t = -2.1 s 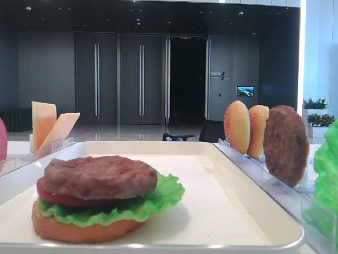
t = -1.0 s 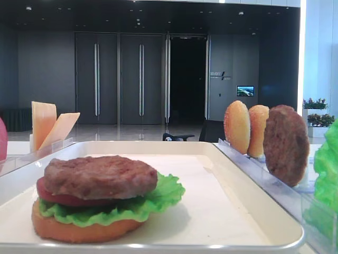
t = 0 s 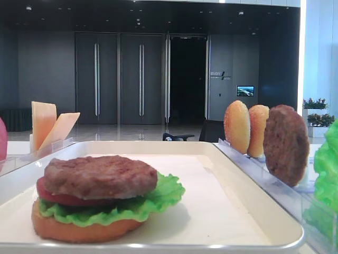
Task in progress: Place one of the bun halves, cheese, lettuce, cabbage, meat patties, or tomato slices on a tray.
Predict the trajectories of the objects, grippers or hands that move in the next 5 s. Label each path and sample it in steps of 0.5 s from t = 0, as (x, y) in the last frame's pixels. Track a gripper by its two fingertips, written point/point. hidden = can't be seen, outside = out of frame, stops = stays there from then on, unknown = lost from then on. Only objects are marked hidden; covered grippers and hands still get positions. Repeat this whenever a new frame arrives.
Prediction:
robot's left gripper: outside outside outside outside outside outside/(13, 88) (31, 84)/(65, 84) (39, 102)/(72, 103) (52, 115)/(84, 115) (50, 126)/(74, 128) (58, 124)/(60, 124)

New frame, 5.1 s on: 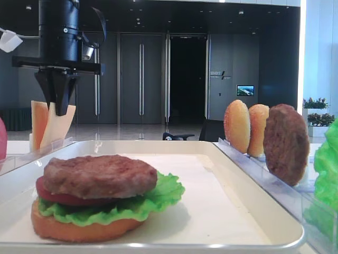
pale yellow cheese slice: (56, 128) (60, 89) (67, 51) (78, 33) (89, 54) (92, 95) (92, 138) (81, 153) (77, 163) stops
robot's left gripper: (57, 119)/(59, 120) (69, 71)/(71, 71) (48, 33)/(51, 31) outside (63, 11)/(64, 7) (75, 92)/(77, 88) (72, 119)/(75, 115) (51, 147)/(63, 131) (19, 179)/(62, 139) (43, 120)/(79, 89) outside

